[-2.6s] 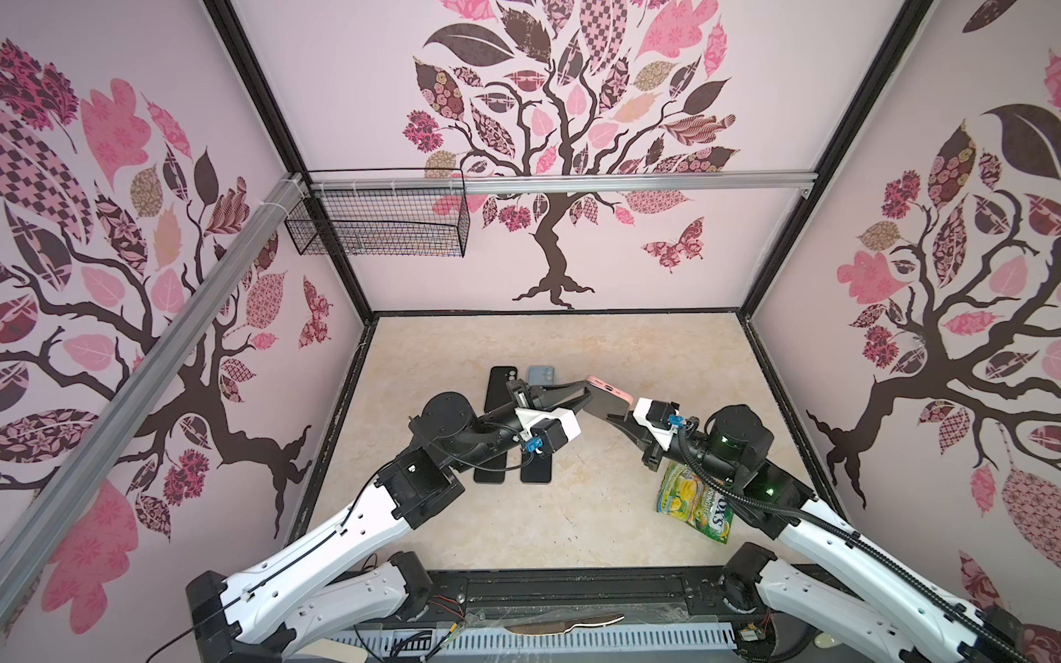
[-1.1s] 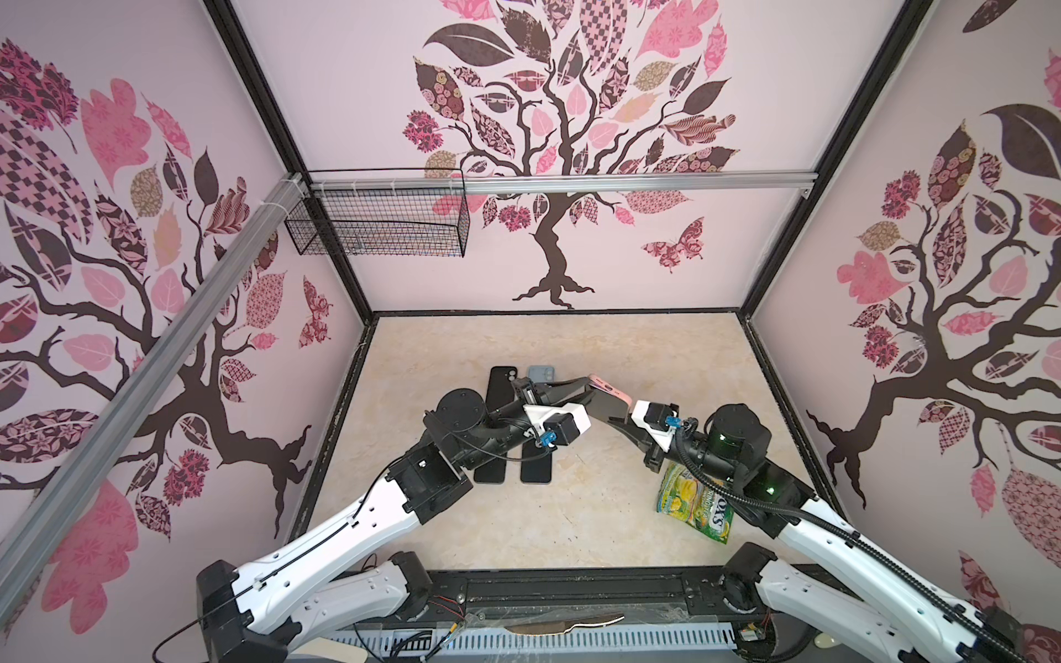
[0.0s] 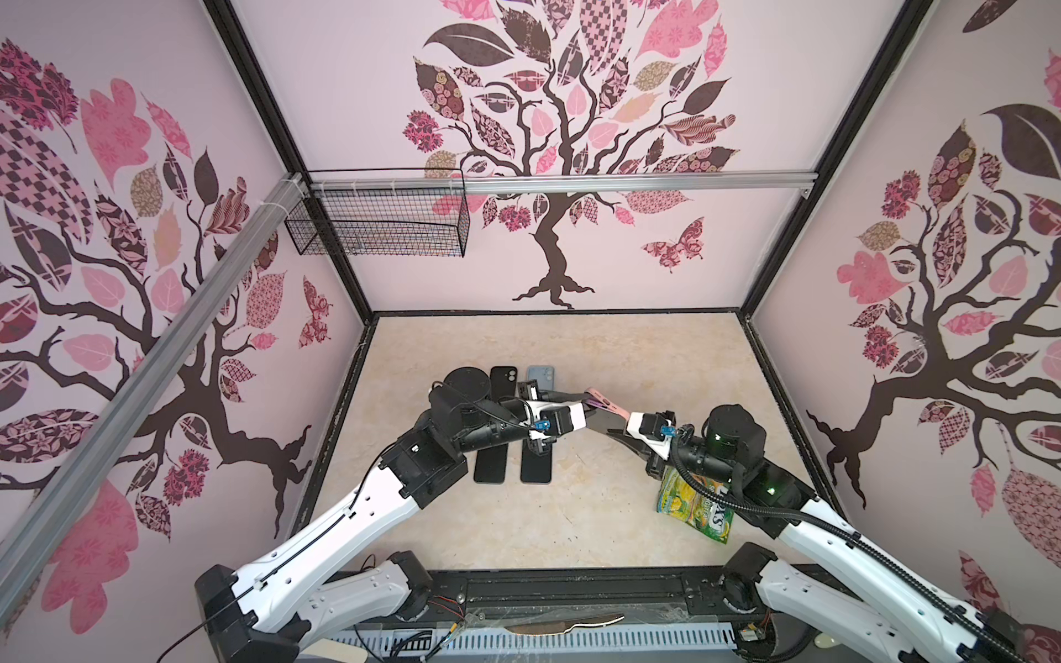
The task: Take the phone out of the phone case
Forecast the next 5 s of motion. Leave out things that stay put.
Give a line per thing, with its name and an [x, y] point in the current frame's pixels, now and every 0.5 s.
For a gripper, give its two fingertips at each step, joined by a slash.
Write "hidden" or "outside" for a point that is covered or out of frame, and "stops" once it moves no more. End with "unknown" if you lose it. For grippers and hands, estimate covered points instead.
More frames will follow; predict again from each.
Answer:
black-screened phone: [603, 413] [596, 418] [590, 422] [577, 431] [562, 437] [559, 440] [558, 441] [558, 441] [532, 426] [511, 424] [497, 428]
pink phone case: [605, 409] [598, 415] [591, 420] [579, 430] [563, 437] [560, 440] [560, 441] [582, 416] [607, 391] [594, 391] [582, 385]
robot's left gripper: [593, 397]/[595, 411] [593, 426]/[593, 440] [590, 432]/[590, 435] [566, 424]/[567, 426] [573, 442]/[573, 445] [575, 445]/[575, 447] [572, 445]/[572, 448] [567, 439]/[567, 442] [542, 420]/[543, 422] [511, 413]/[512, 413] [495, 417]/[498, 418]
robot's right gripper: [606, 434]/[608, 428] [601, 444]/[602, 438] [599, 449]/[600, 442] [607, 442]/[612, 416] [586, 437]/[589, 416] [580, 443]/[582, 425] [573, 441]/[576, 430] [579, 411]/[581, 409] [624, 380]/[625, 381] [612, 383]/[613, 385] [597, 380]/[597, 381]

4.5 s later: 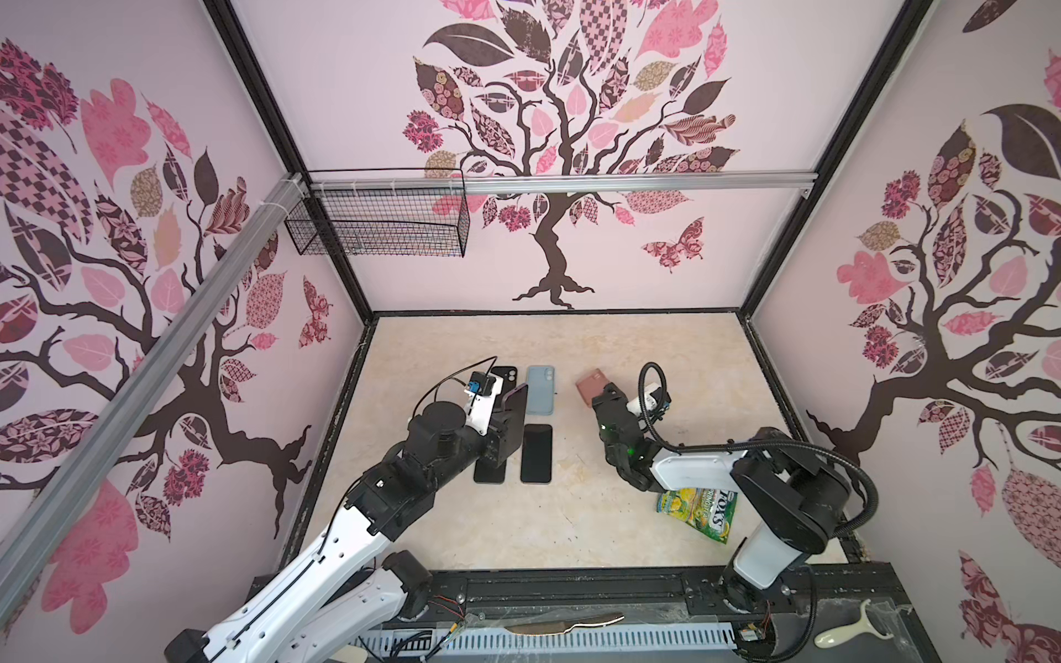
black-screened phone: [511, 424] [497, 428] [497, 428] [496, 429] [512, 414] [538, 401] [561, 412] [567, 416] [579, 429] [588, 455] [579, 452]
robot's left gripper: [511, 413]/[512, 413] [495, 417]/[498, 418] [491, 424]/[493, 425] [490, 422]/[492, 423] [513, 409]/[515, 410] [533, 386]/[534, 386] [554, 398]/[555, 399] [559, 399]/[559, 400] [537, 393]/[561, 402] [510, 411]/[545, 419] [504, 411]/[540, 421]
robot's right gripper: [612, 383]/[613, 385] [597, 380]/[597, 381] [593, 392]/[594, 396] [603, 389]/[611, 420] [594, 399]/[625, 415] [588, 411]/[596, 404] [582, 414]/[578, 407] [579, 411]/[577, 410] [587, 422]/[588, 423] [595, 453]/[597, 455] [584, 446]/[586, 447]

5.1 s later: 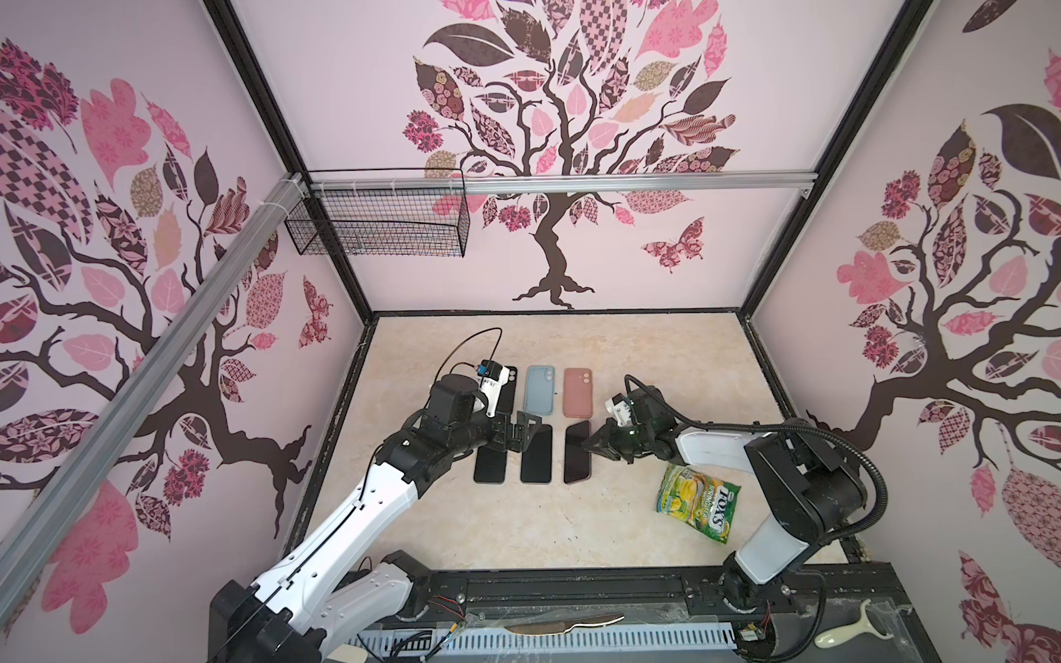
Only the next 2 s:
robot's left gripper: [503, 412]/[540, 421] [503, 413]/[539, 422] [441, 397]/[484, 399] [393, 406]/[434, 401] [419, 402]/[455, 402]
robot's right gripper: [584, 444]/[586, 446] [587, 441]/[594, 446] [604, 418]/[632, 430] [669, 394]/[711, 400] [679, 402]/[718, 406]

